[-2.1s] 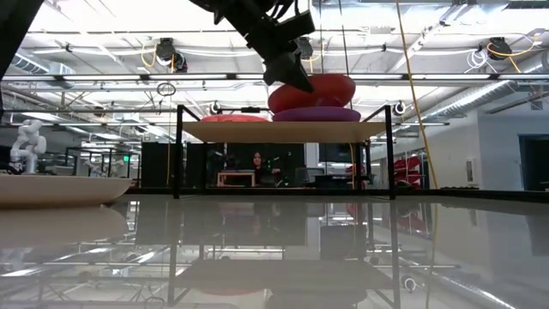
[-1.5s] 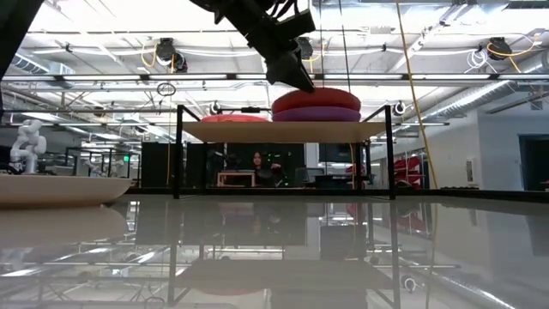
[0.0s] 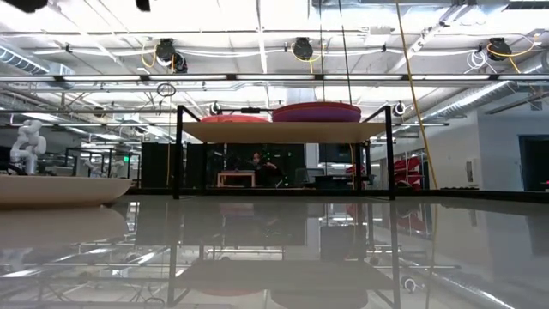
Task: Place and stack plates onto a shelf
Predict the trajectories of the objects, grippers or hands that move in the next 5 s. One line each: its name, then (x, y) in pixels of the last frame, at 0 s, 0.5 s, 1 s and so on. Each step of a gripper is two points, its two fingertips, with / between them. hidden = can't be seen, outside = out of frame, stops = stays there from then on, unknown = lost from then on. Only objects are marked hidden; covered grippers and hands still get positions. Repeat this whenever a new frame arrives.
pink plate: hidden hidden hidden hidden hidden hidden hidden (544, 79) (370, 50) (309, 22) (307, 43)
robot's left gripper: outside (200, 2)/outside (206, 20)/(206, 10) (205, 28)/(205, 20) (205, 33)/(205, 25) (205, 34)/(205, 25) (204, 36)/(205, 28) (204, 36)/(205, 28) (206, 39)/(206, 31) (206, 40)/(207, 32) (206, 45)/(206, 36)
robot's right gripper: outside outside/(496, 14) outside outside outside outside outside outside (383, 81)/(383, 81) (339, 30)/(339, 30) (325, 56)/(325, 56)

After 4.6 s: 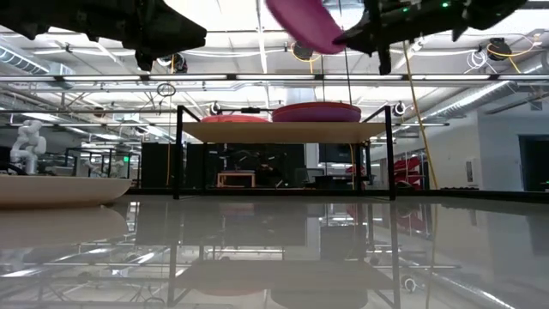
pink plate: (305, 17) (307, 50) (311, 79) (318, 93) (318, 106) stops
beige plate: (53, 191) (53, 191) (53, 191) (53, 191) (53, 191) (53, 191) (53, 191) (53, 191) (51, 191) (65, 191) (206, 74)
robot's left gripper: (206, 40)/(207, 32) (205, 48)/(206, 40) (205, 49)/(206, 41) (205, 49)/(206, 41) (206, 51)/(207, 43) (197, 72)/(200, 68) (163, 106)/(164, 102) (115, 170)/(115, 169) (85, 187)/(87, 186) (86, 193)/(86, 193) (203, 52)/(203, 52)
robot's right gripper: (334, 39)/(334, 39) (327, 59)/(327, 59) (342, 81)/(342, 81) (348, 93)/(348, 93) (340, 85)/(347, 90) (322, 12)/(321, 24) outside outside/(348, 5) outside/(348, 9) (352, 0)/(348, 12) (353, 1)/(349, 14)

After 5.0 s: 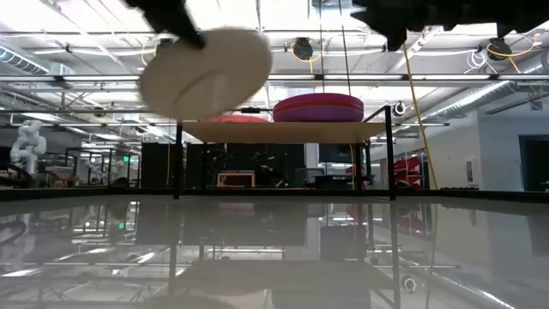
beige plate: (206, 74) (257, 49) (290, 57) (311, 78) (318, 98) stops
robot's left gripper: (203, 52)/(203, 52) (272, 20)/(272, 20) (284, 39)/(284, 39) (312, 80)/(312, 81) (318, 81)/(319, 82) (301, 48)/(305, 50) outside outside outside (131, 14)/(131, 14) (135, 47)/(135, 45)
robot's right gripper: (353, 1)/(349, 14) outside outside outside outside outside outside outside outside (449, 6)/(441, 17) (430, 53)/(428, 55)

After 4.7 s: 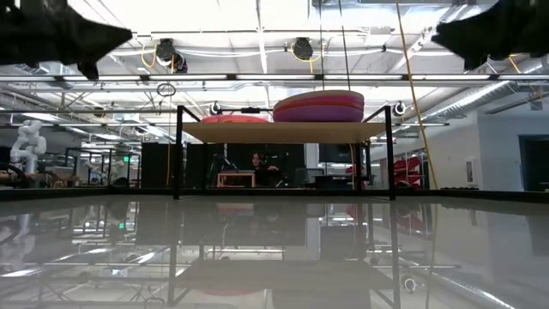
robot's left gripper: (133, 33)/(132, 32) (136, 49)/(135, 48) (136, 72)/(135, 71) stops
robot's right gripper: (439, 25)/(433, 34) (428, 56)/(428, 56) (428, 64)/(428, 64) stops

